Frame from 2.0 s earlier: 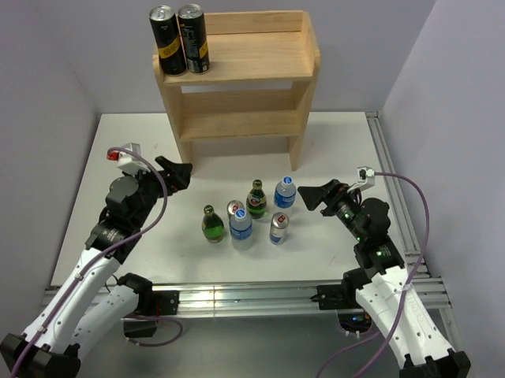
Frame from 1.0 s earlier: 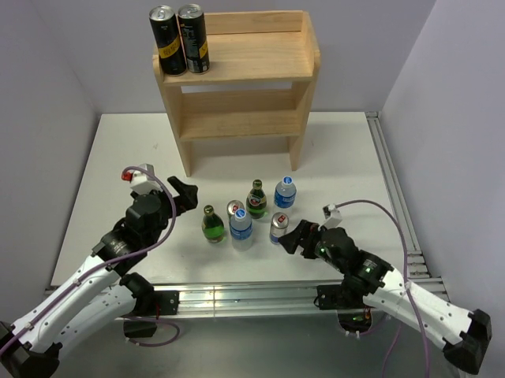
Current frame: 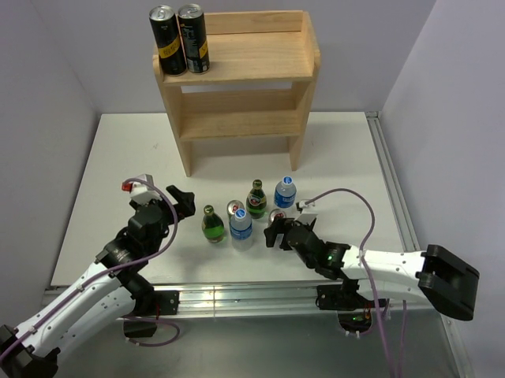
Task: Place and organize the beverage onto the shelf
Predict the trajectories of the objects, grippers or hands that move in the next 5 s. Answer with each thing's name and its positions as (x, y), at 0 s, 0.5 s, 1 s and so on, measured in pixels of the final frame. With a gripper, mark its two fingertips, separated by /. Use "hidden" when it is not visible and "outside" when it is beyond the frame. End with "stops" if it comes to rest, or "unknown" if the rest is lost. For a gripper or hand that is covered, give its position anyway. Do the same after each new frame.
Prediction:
silver and blue can: (277, 224) (276, 223) (274, 217) (276, 202) (279, 171) (281, 127) (279, 108) (281, 106) stops
robot's right gripper: (265, 230)/(288, 230) (261, 223)/(283, 222) (259, 221)/(274, 220) (259, 222)/(275, 220) (265, 157)/(284, 157) (268, 133)/(285, 133) (269, 114)/(286, 115) (272, 115)/(289, 117) (275, 111)/(291, 114) (271, 106)/(294, 113) (270, 118)/(295, 124)

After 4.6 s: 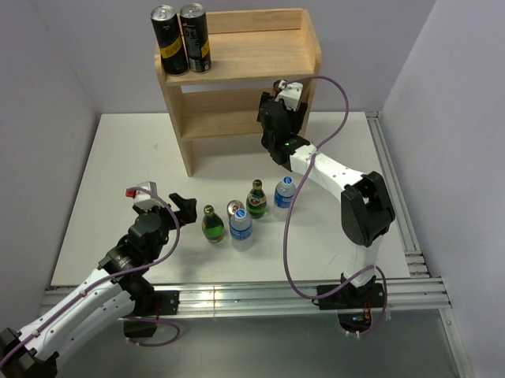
clear bottle with blue label: (284, 198) (284, 198) (284, 198) (284, 198) (284, 195) (283, 187) (282, 182) (289, 181) (290, 156) (285, 91) (292, 38)
robot's right gripper: (271, 107)/(294, 114) (270, 124)/(296, 130) (278, 150)/(306, 157) (280, 213)/(306, 216) (277, 206)/(301, 211) (271, 193)/(294, 197) (275, 191)/(296, 195) (281, 190)/(298, 195) (279, 172)/(299, 176) (267, 90)/(293, 91) (279, 38)/(306, 41)

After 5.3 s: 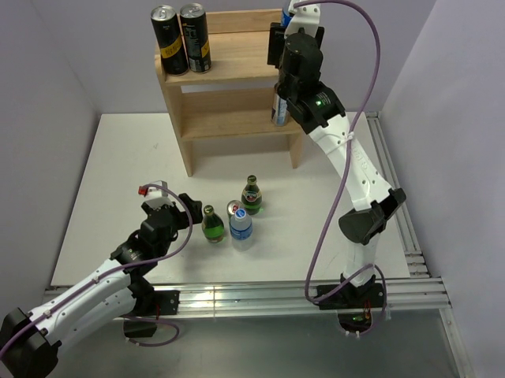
robot's right gripper: (280, 40)/(305, 42) (287, 35)/(310, 39) (281, 32)/(311, 39) (280, 32)/(310, 39) (274, 49)/(305, 55) (280, 63)/(313, 69) (276, 142)/(308, 144) (238, 253)/(261, 240) (227, 248)/(251, 237) (226, 230)/(251, 222) (235, 226)/(251, 222)

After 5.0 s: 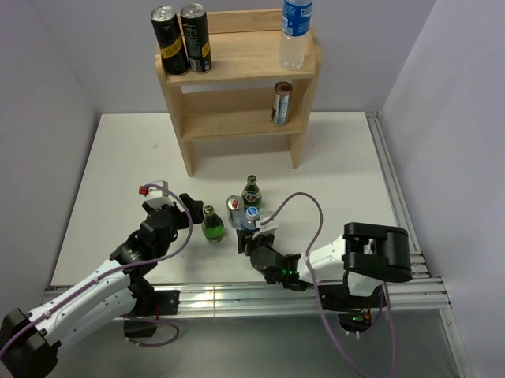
clear bottle with blue label: (250, 227) (242, 189) (230, 54) (251, 35) (263, 27) stops
robot's right gripper: (237, 229)/(253, 225) (224, 187)/(244, 181) (213, 49)/(240, 48) (231, 34)/(255, 32) (250, 24)/(274, 23) (250, 28)/(273, 28) (246, 20)/(279, 22) (245, 18)/(277, 21) (247, 22)/(277, 24) (248, 48)/(278, 49) (253, 99)/(283, 101)

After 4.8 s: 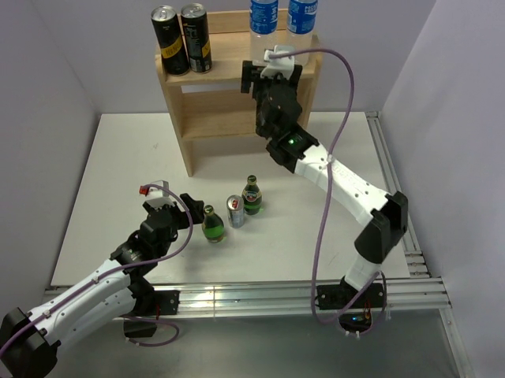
green glass bottle: (212, 225) (212, 225) (213, 225) (214, 225) (212, 220) (210, 213) (212, 211) (213, 208) (212, 204) (212, 184) (211, 148)
robot's left gripper: (177, 206)/(202, 202) (178, 205)/(202, 203) (184, 205)/(206, 207) (202, 219)/(226, 221) (199, 229)/(224, 224) (199, 231)/(225, 226) (207, 223)/(233, 224) (205, 214)/(230, 214) (207, 205)/(226, 205) (205, 204)/(225, 204) (205, 158)/(227, 157)
robot's right gripper: (252, 66)/(282, 68) (267, 153)/(294, 156) (259, 203)/(284, 204) (271, 213)/(295, 216) (280, 219)/(303, 222) (280, 223)/(302, 225) (277, 226)/(299, 228) stops

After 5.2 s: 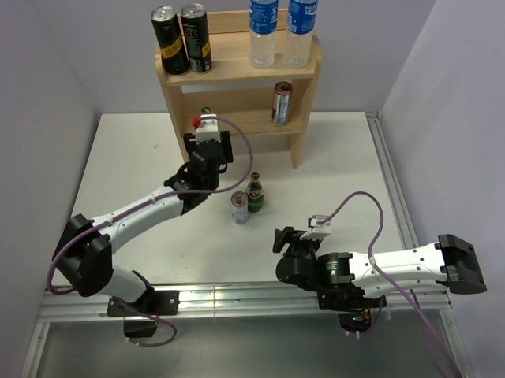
green glass bottle: (208, 132) (204, 112) (196, 109) (194, 107) (195, 108) (197, 109) stops
robot's left gripper: (202, 143)/(224, 141) (194, 129)/(216, 128) (185, 124)/(208, 122) (185, 120)/(206, 116) (186, 118)/(207, 114) (186, 118)/(214, 113) (182, 130)/(210, 124) (186, 168)/(214, 163) (215, 212)/(242, 215) (229, 222)/(253, 227) (231, 209)/(251, 212)
robot's right gripper: (276, 230)/(298, 231) (278, 230)/(299, 232) (279, 231)/(300, 233) (279, 232)/(300, 233) (279, 232)/(300, 234) (279, 232)/(301, 234) (279, 233)/(300, 235) (279, 233)/(301, 235) (277, 214)/(299, 217) (273, 215)/(295, 216) (274, 218)/(295, 219)

